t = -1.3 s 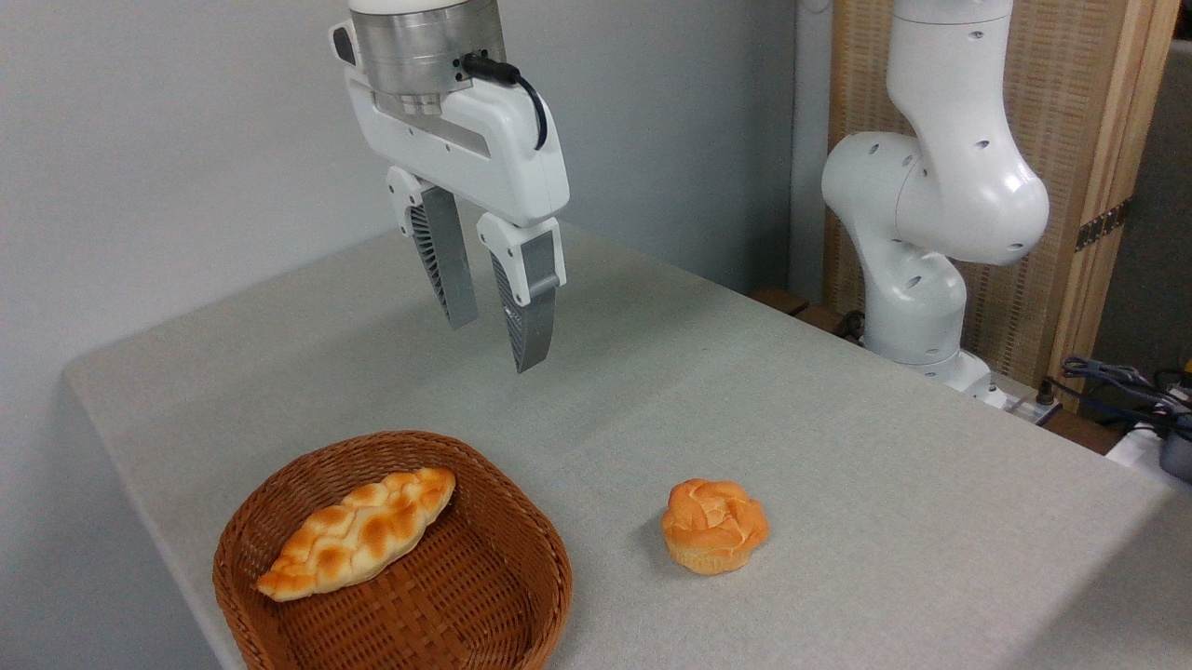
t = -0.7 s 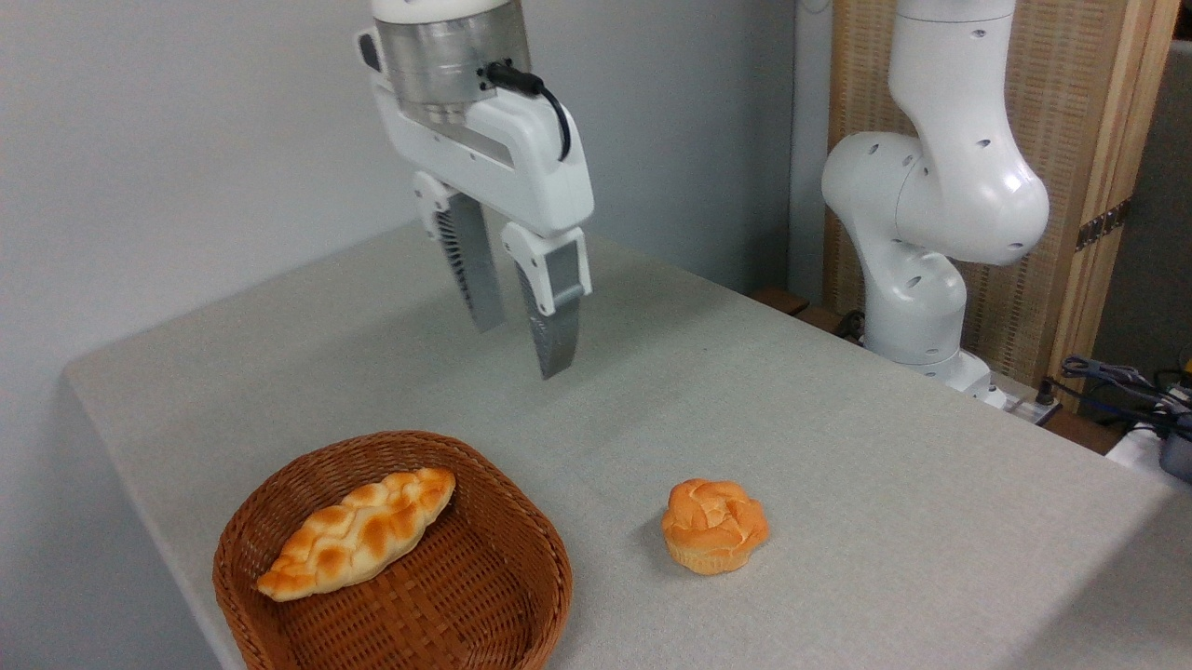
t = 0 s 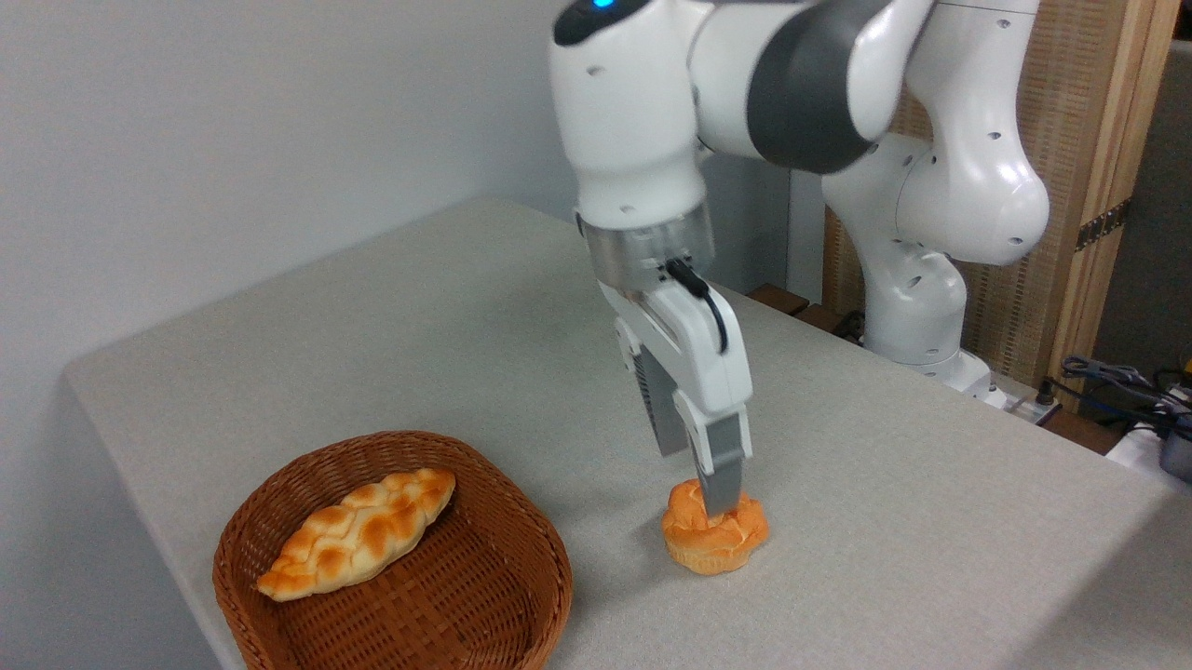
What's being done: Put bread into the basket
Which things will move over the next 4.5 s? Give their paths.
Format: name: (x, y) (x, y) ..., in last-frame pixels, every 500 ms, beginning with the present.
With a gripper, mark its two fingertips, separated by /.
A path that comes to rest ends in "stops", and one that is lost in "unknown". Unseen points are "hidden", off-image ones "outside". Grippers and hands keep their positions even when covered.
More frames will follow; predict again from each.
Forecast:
round orange bread bun: (713, 527) (713, 527) (713, 527) (697, 507) (628, 474) (459, 527) (414, 581) (410, 600) (410, 610) (410, 610)
white gripper with gray fingers: (674, 450)/(721, 512) (681, 470)/(724, 525) (689, 490)/(728, 538) (679, 482)/(713, 521) (612, 447)/(640, 479) (439, 496)/(471, 530) (395, 551)/(428, 586) (383, 542)/(428, 594) (416, 412)/(475, 468) (454, 319)/(516, 367)

